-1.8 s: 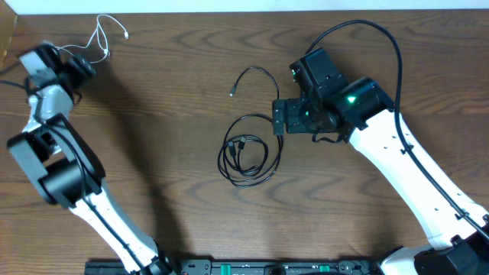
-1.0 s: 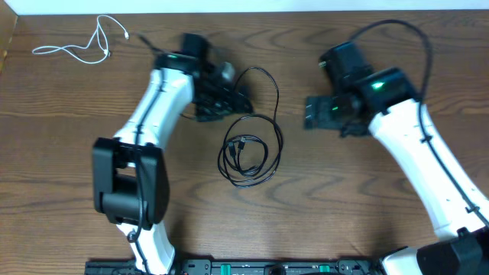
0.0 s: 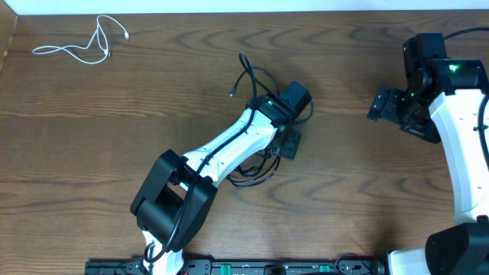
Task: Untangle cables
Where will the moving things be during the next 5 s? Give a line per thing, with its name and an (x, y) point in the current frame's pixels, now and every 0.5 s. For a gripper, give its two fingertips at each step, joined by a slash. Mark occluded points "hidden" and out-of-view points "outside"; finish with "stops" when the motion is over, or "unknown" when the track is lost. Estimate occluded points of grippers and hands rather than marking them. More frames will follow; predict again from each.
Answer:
long thick black cable: (249, 152) (249, 152) (249, 152) (249, 152) (249, 152) (249, 152) (249, 152) (249, 152) (249, 152) (247, 152) (254, 125)
robot's left gripper: (270, 146)/(291, 152) (266, 158)/(281, 164) (269, 165)/(281, 171) (271, 164)/(281, 169) (270, 166)/(278, 170) (267, 170)/(272, 173) (269, 166)/(274, 169) (261, 173)/(271, 178) (262, 176)/(271, 181) (266, 178)/(267, 179) (292, 155)/(293, 156)
robot's right gripper: (377, 117)/(419, 133) (375, 117)/(417, 133) (375, 120)/(417, 136) (375, 120)/(417, 136) (375, 121)/(417, 136) (375, 121)/(417, 137) (375, 121)/(417, 137) (373, 121)/(416, 137) (373, 121)/(415, 137) (373, 121)/(415, 138) (369, 121)/(410, 138)

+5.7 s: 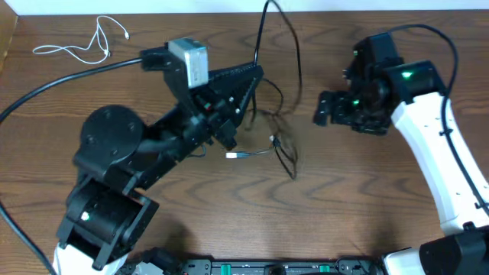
long thick black cable: (267, 78) (237, 88) (175, 90) (115, 107) (85, 128) (82, 128) (78, 126) (73, 117) (37, 100) (46, 116) (46, 137)
short thin black cable: (277, 131) (290, 135) stops
robot's left gripper: (258, 66)/(260, 67) (243, 52)/(245, 53) (148, 22)/(150, 21) (43, 54)/(44, 53) (12, 131)/(17, 125) outside (41, 130)/(48, 117) (25, 96)/(25, 95) outside outside/(3, 94) outside
robot's right gripper: (312, 119)/(351, 125) (276, 125)/(315, 122) (280, 125)/(319, 122) (281, 126)/(320, 123) (278, 120)/(317, 117) (279, 121)/(317, 118) (279, 122)/(318, 119) (279, 125)/(317, 122) (276, 121)/(314, 119) (278, 124)/(315, 121) (278, 125)/(316, 122)

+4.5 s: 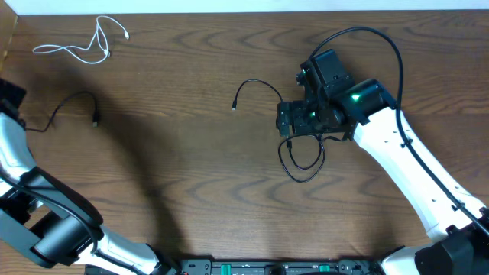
long thick black cable: (46, 116) (46, 137) (47, 131) (52, 129) (55, 120) (77, 104) (96, 90) (96, 90) (96, 90) (95, 91) (90, 96)
robot's left gripper: outside/(3, 94) outside (5, 213)/(22, 180) (14, 200)/(28, 168) (23, 169)/(25, 162) (59, 106)/(60, 105) (25, 133)/(34, 116) (39, 99)/(54, 77) (68, 111)/(90, 88) (69, 114)/(89, 93) (48, 134)/(60, 117)

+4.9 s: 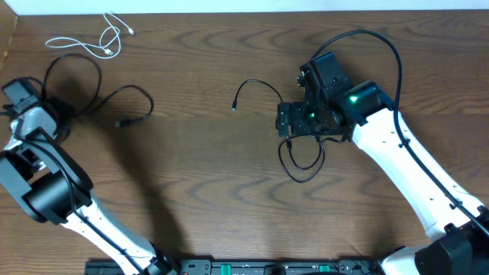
long thick black cable: (92, 95) (83, 102) (82, 102) (81, 101) (81, 101) (80, 97) (71, 97) (66, 97) stops
robot's left gripper: (48, 134)/(62, 113) (50, 131)/(54, 124) (42, 119)/(58, 88) (139, 106)/(163, 90) (139, 110)/(158, 102) (139, 88)/(140, 88) (104, 94)/(128, 76) (136, 97)/(163, 76) (200, 116)/(232, 107) (208, 118)/(241, 111) (208, 118)/(241, 111)
robot's right gripper: (277, 124)/(314, 123) (277, 123)/(314, 123) (276, 122)/(314, 122) (276, 123)/(314, 122) (277, 125)/(314, 124) (277, 126)/(315, 125) (278, 127)/(316, 127) (280, 128)/(316, 131) (348, 122)/(383, 142) (328, 124)/(364, 139) (300, 122)/(336, 128)

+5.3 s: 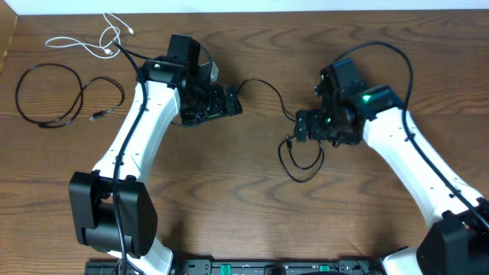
short thin black cable: (291, 136) (291, 136) (291, 136) (291, 134) (291, 130) (290, 125) (270, 135) (258, 135) (251, 133) (247, 133) (247, 134)
robot's left gripper: (208, 118)/(241, 111) (208, 118)/(241, 111) (208, 118)/(241, 111) (208, 118)/(241, 111) (208, 118)/(241, 111) (208, 118)/(241, 111) (224, 119)/(250, 100) (221, 120)/(234, 86) (227, 116)/(235, 94) (226, 115)/(233, 98) (228, 112)/(233, 99)
robot's right gripper: (296, 133)/(333, 134) (293, 146)/(325, 143) (295, 134)/(315, 132) (301, 135)/(315, 134) (308, 139)/(308, 139) (283, 116)/(283, 116) (258, 128)/(258, 128) (244, 124)/(244, 124) (236, 125)/(236, 125) (229, 123)/(229, 123) (230, 124)/(230, 124)

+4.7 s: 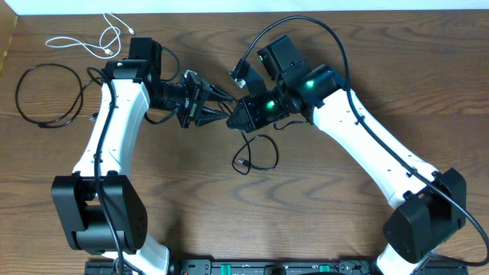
short thin black cable: (247, 134) (247, 134) (246, 135) (233, 131) (173, 66) (162, 50) (121, 104) (55, 162) (34, 182) (32, 179) (40, 187)
robot's left gripper: (226, 113)/(231, 100) (230, 109)/(232, 101) (229, 107)/(230, 106) (214, 111)/(215, 110) outside outside (65, 26)/(67, 25) outside outside outside (0, 167)/(1, 165)
robot's right gripper: (228, 124)/(228, 124) (230, 124)/(230, 124) (223, 127)/(238, 122) (258, 132)/(292, 127) (282, 119)/(317, 118) (281, 119)/(316, 118) (274, 124)/(309, 121) (264, 131)/(298, 125) (262, 131)/(297, 124) (261, 129)/(296, 122) (258, 133)/(292, 125)

